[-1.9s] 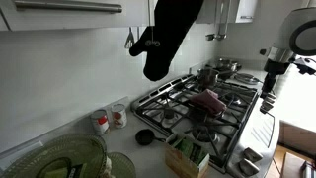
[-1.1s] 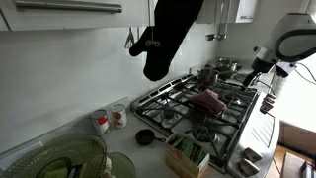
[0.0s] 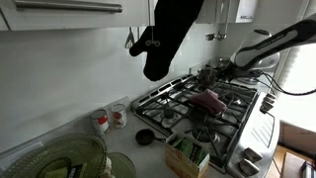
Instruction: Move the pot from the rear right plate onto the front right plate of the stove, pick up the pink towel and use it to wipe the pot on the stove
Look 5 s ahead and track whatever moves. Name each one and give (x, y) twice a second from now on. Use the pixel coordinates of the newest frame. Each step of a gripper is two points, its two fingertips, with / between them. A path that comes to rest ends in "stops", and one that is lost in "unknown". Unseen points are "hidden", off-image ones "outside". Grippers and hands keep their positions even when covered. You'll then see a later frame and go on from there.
steel pot: (208, 78) (208, 78) (208, 78) (208, 78) (208, 78) (208, 78) (208, 77) (209, 76) (210, 76) (216, 76) (225, 77)
gripper: (228, 81)/(216, 82) (229, 78)/(217, 75) (228, 77)/(216, 72) (227, 75)/(216, 71) (223, 76)/(212, 73) (221, 78)/(210, 74) (217, 80)/(212, 78) (217, 79)/(216, 78) (219, 79)/(218, 78) (224, 79)/(223, 78) (233, 77)/(232, 77)

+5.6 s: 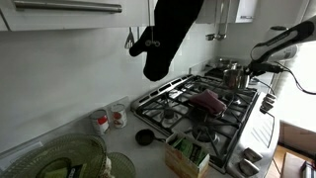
gripper: (249, 79)/(248, 79) (253, 84)/(252, 84) (254, 84)/(250, 83) (256, 75)/(244, 72) (243, 72)/(229, 70) (228, 84)/(215, 83) (221, 95)/(208, 95) (216, 90)/(204, 89) (213, 90)/(201, 88) (207, 96)/(200, 96) (209, 90)/(207, 90)

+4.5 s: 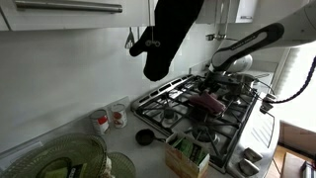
pink towel: (207, 102) (213, 99) (220, 89) (221, 87) (221, 89) (220, 90) (218, 90) (215, 85) (219, 81) (235, 78) (250, 75)
gripper: (208, 96)/(200, 95) (208, 91)/(206, 91) (218, 78)/(216, 77) (220, 75)/(219, 74) (221, 81)/(219, 80) (220, 82)/(218, 81) (214, 83)/(212, 82) (211, 78)/(209, 77) (217, 66)/(215, 65) (236, 63)/(234, 62) (249, 66)/(247, 66)

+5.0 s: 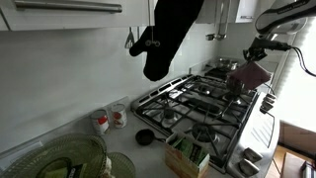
pink towel: (250, 75) (251, 74) (248, 74) (242, 75) (240, 76) (241, 76) (242, 76) (257, 74) (250, 72) (242, 72) (230, 72)
gripper: (249, 66)/(247, 66) (254, 65)/(251, 65) (246, 66)/(244, 65) (234, 70)/(232, 69) (230, 72)/(228, 71) (234, 69)/(232, 68) (240, 66)/(238, 66) (257, 65)/(255, 65) (249, 64)/(247, 63) (237, 66)/(235, 65) (227, 66)/(226, 65)

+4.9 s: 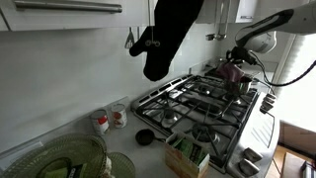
pink towel: (231, 72) (229, 73) (236, 72) (244, 72) (241, 73) (235, 73) (231, 75) (234, 75) (242, 75) (251, 73) (245, 69)
gripper: (228, 66)/(227, 65) (225, 68)/(223, 66) (231, 68)/(229, 68) (244, 65)/(242, 65) (244, 61)/(242, 61) (234, 66)/(232, 66) (225, 70)/(223, 69) (230, 70)/(228, 69) (241, 69)/(239, 68) (252, 65)/(250, 65) (246, 61)/(244, 61)

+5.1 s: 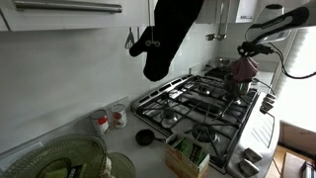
pink towel: (244, 69) (235, 57) (235, 52) (237, 56) (239, 59) (243, 61) (246, 63) (252, 73) (256, 84) stops
gripper: (245, 60)/(242, 60) (237, 46)/(235, 45) (237, 42)/(236, 41) (248, 47)/(246, 46) (243, 49)/(241, 47) (248, 50)/(241, 44) (250, 49)/(241, 41) (254, 56)/(247, 48) (259, 55)/(252, 47) (254, 57)/(243, 51) (258, 57)/(243, 53)

